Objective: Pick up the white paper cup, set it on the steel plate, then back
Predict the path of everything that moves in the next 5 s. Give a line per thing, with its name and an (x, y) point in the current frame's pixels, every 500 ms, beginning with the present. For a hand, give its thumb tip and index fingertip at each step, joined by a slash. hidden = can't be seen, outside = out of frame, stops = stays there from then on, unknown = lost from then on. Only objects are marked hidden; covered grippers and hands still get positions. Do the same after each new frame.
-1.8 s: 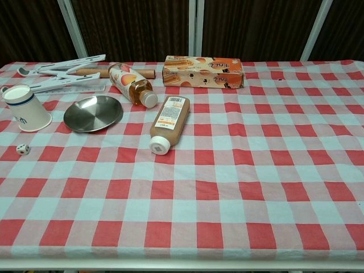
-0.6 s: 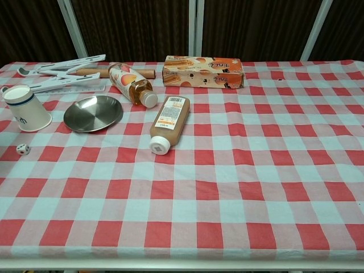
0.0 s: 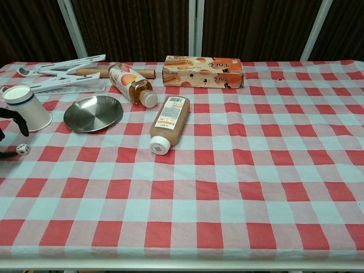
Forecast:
white die: (23, 150) (24, 149) (31, 144) (71, 116) (79, 115) (77, 117) (76, 117) (76, 117) (76, 117) (76, 117) hidden
white paper cup: (27, 109) (27, 109) (27, 109) (27, 109) (27, 109) (27, 109) (27, 109) (27, 109) (27, 111) (42, 97) (70, 100)
left robot hand: (16, 154)/(27, 135) (21, 153)/(25, 140) (30, 148)/(31, 138) (69, 120)/(71, 110) (80, 111)/(86, 95) outside outside (18, 117)/(18, 88) (30, 112)/(28, 89) (44, 97)/(39, 75) (73, 101)/(69, 77)

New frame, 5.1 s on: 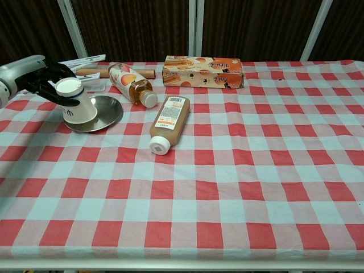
white paper cup: (76, 101) (89, 104) (94, 104) (92, 103) (89, 104) (81, 103) (83, 102) (91, 105) (97, 106) (82, 93) (30, 96)
left robot hand: (79, 103)/(76, 79) (92, 105)/(89, 81) (97, 105)/(94, 81) (95, 104)/(92, 81) (92, 105)/(89, 82) (85, 103)/(81, 80) (86, 102)/(83, 79) (94, 106)/(92, 82) (100, 107)/(98, 84) (86, 94)/(82, 71) (34, 98)/(28, 71)

